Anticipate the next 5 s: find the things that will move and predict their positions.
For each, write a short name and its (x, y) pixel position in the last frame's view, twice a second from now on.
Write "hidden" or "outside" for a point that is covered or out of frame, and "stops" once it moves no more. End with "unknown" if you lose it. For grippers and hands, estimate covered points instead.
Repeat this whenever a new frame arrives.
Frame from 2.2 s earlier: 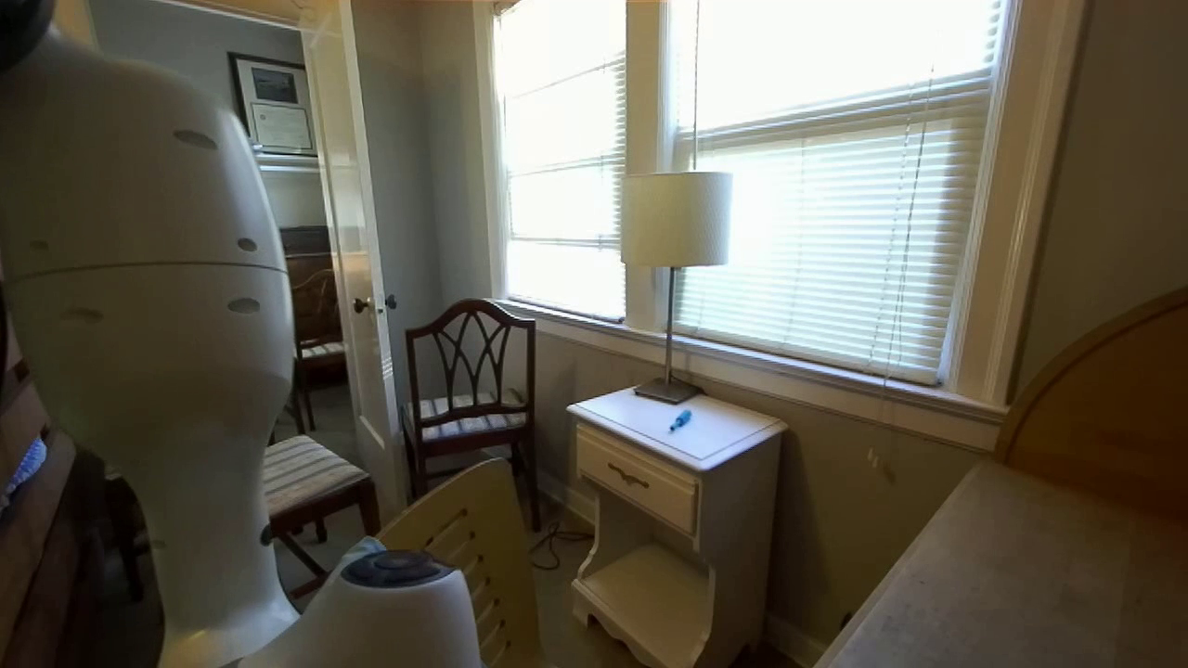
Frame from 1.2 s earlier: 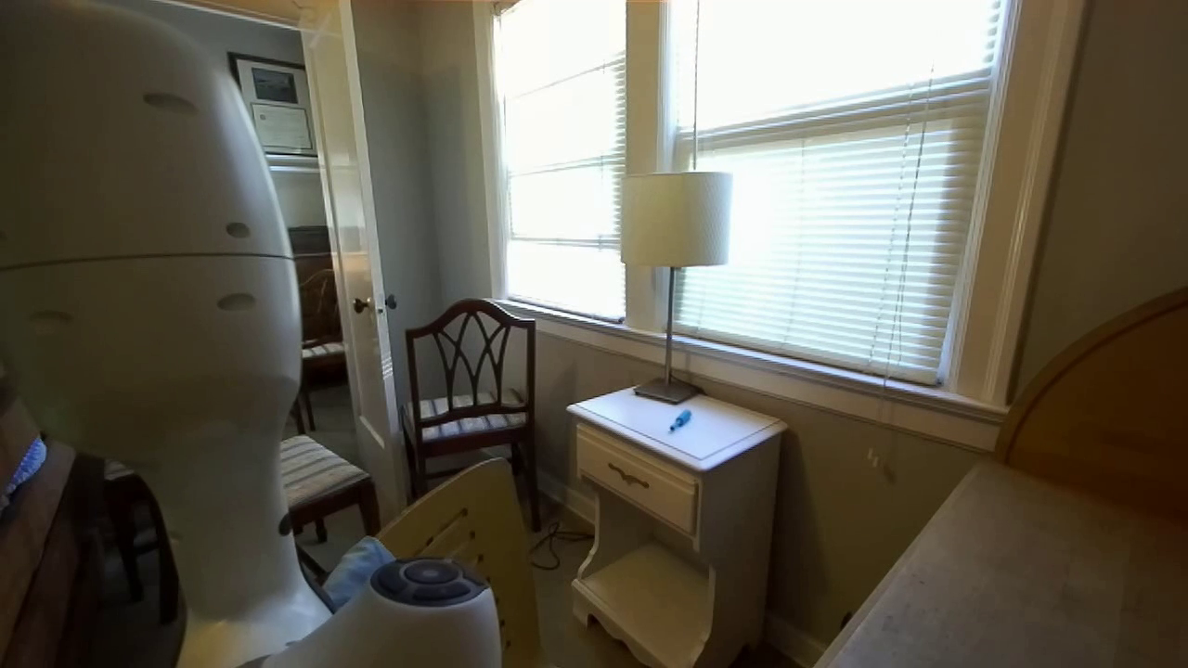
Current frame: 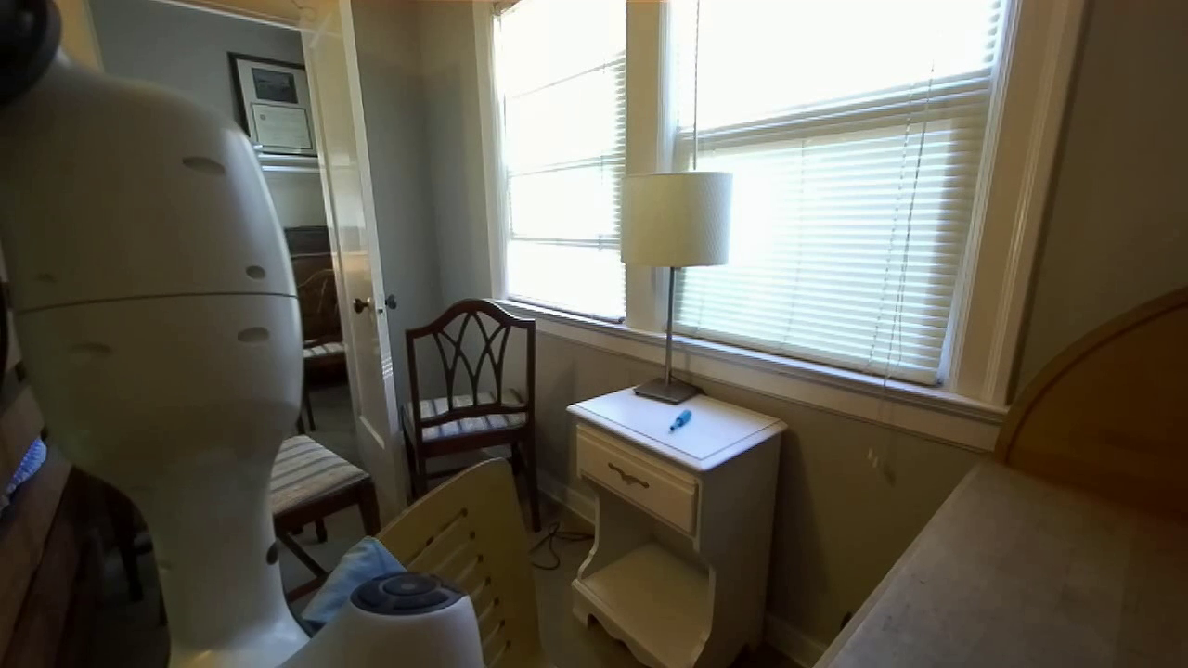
grey remote control: hidden hidden hidden hidden hidden hidden (772, 664) (777, 659) (833, 647) (884, 636) (843, 649)

